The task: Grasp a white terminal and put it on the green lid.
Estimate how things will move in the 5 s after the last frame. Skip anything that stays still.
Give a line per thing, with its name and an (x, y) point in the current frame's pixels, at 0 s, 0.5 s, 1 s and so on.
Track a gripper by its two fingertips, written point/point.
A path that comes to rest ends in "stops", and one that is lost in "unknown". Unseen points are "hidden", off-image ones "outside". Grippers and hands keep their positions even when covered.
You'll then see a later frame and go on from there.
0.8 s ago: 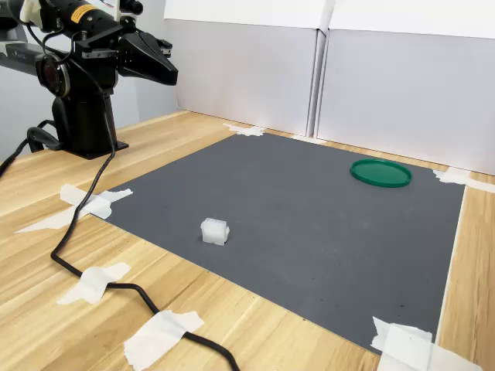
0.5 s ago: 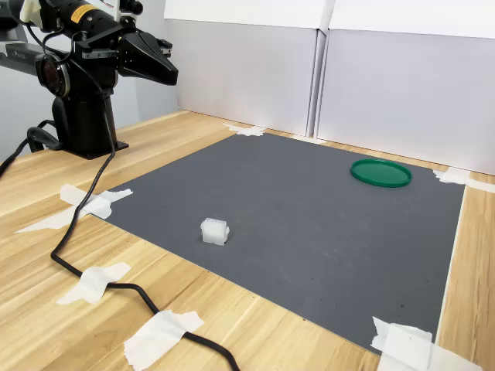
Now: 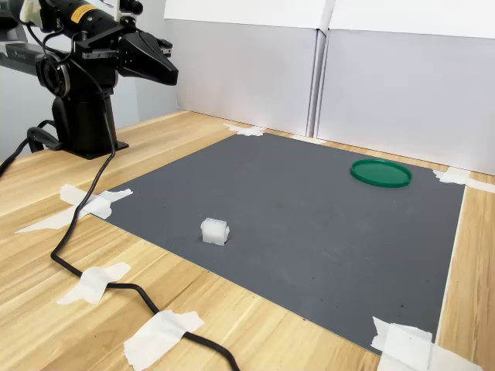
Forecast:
black robot gripper: (175, 80)/(176, 77) (175, 80)/(176, 77) (175, 73)/(177, 70) (176, 54)/(178, 51) (171, 43)/(174, 41) (171, 35)/(181, 34) (177, 47)/(193, 45) (180, 100)/(198, 92) (187, 162)/(204, 145) (213, 201)/(227, 178) (213, 220)/(227, 194)

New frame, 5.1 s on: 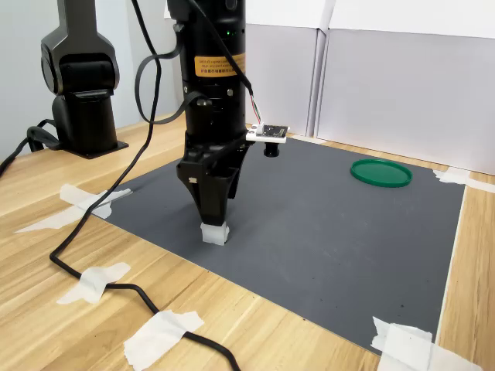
white terminal block: (215, 232) (215, 232) (215, 232) (215, 232) (219, 229) (246, 216) (301, 192) (356, 169) (377, 163) stops
black robot gripper: (213, 224)/(227, 197) (209, 222)/(223, 196) (199, 223)/(217, 196) (200, 241)/(217, 213) (208, 247)/(221, 224) (243, 227)/(249, 216) (300, 203)/(302, 194) (358, 178)/(355, 171) (384, 172)/(376, 162) (388, 78)/(380, 73) (340, 36)/(335, 34)

